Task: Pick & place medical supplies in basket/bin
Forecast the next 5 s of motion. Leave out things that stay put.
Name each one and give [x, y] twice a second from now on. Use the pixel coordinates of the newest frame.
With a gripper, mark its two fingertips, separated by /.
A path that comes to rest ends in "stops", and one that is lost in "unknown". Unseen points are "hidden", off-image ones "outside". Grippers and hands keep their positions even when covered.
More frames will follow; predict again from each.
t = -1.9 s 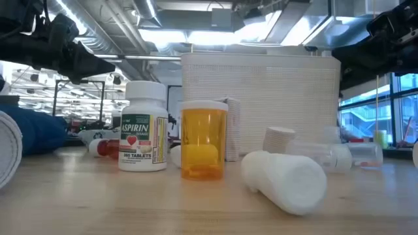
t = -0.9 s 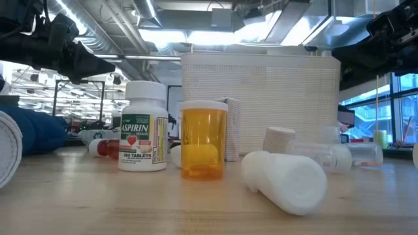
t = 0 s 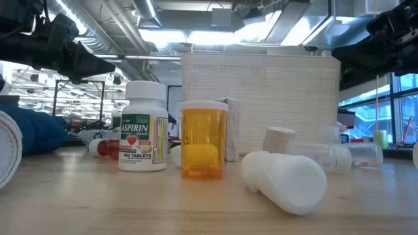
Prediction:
robot's right gripper: [331, 45]/[330, 46] [331, 45]/[330, 46] [329, 46]/[328, 47] [326, 48]/[325, 50] [326, 48]/[326, 50] [326, 48]/[326, 50] [326, 49]/[326, 50] [329, 40]/[323, 55] outside outside [336, 17]/[334, 33]

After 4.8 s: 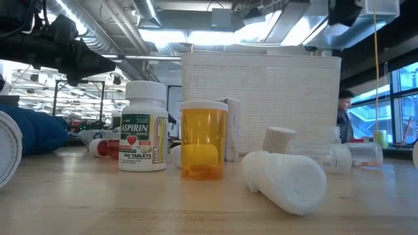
small white-capped bottle: [331, 141] [331, 141] [331, 141] [331, 141] [331, 141] [331, 141] [331, 141] [331, 141] [330, 140] [326, 136] [322, 133]
robot's right gripper: outside/[328, 19] [331, 22]/[338, 36] [314, 40]/[323, 53] [320, 67]/[331, 74] [319, 73]/[336, 78] [315, 83]/[338, 83] [317, 106]/[340, 101] [326, 119]/[349, 112] [314, 134]/[339, 132] [303, 132]/[325, 132] [310, 120]/[317, 121]

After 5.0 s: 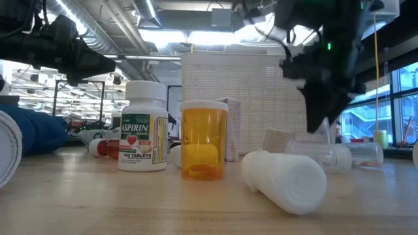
small white-capped bottle: [322, 133] [286, 22] [257, 35] hidden hidden hidden hidden hidden hidden hidden hidden
robot's right gripper: [310, 120]/[317, 121] [271, 3]/[276, 13] [250, 33]/[256, 35] [254, 101]/[260, 100] [243, 122]/[249, 122] [240, 126]/[248, 126] [241, 127]/[249, 126] [240, 127]/[248, 126] [239, 127]/[248, 127] [238, 127]/[248, 127] [235, 106]/[248, 108]

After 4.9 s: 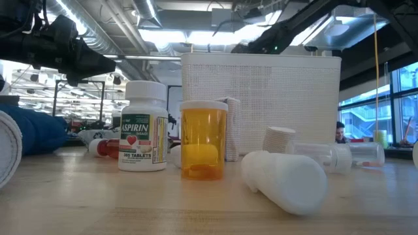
clear bottle with orange pills: [359, 155] [359, 155] [359, 155] [359, 155] [359, 155] [359, 155] [358, 155] [349, 136] [296, 42] hidden hidden
robot's right gripper: [235, 116]/[248, 117] [236, 37]/[244, 48] outside outside/[342, 21] [344, 72]/[346, 81] [345, 139]/[349, 137] [337, 153]/[341, 150] [330, 137]/[333, 136] [274, 25]/[278, 35] outside [209, 13]/[214, 16]

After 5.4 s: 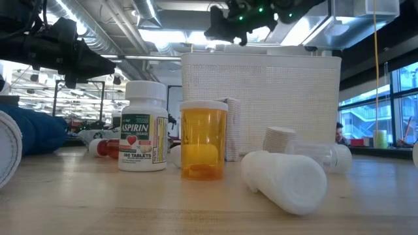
robot's right gripper: [204, 33]/[209, 36] [210, 57]/[215, 60] [213, 91]/[218, 93] [212, 113]/[218, 115] [212, 112]/[220, 115] [213, 113]/[220, 115] [213, 113]/[220, 116] [211, 110]/[219, 113] [206, 48]/[210, 54] outside/[227, 4] [345, 30]/[341, 48]

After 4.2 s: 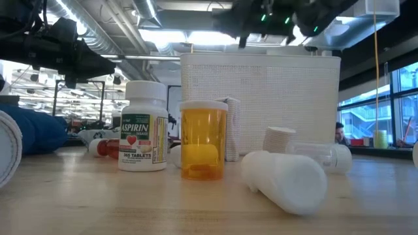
robot's right gripper: [211, 10]/[212, 19] [269, 10]/[265, 27] [374, 27]/[368, 46] [417, 9]/[402, 45] outside/[378, 19] outside outside outside outside outside outside

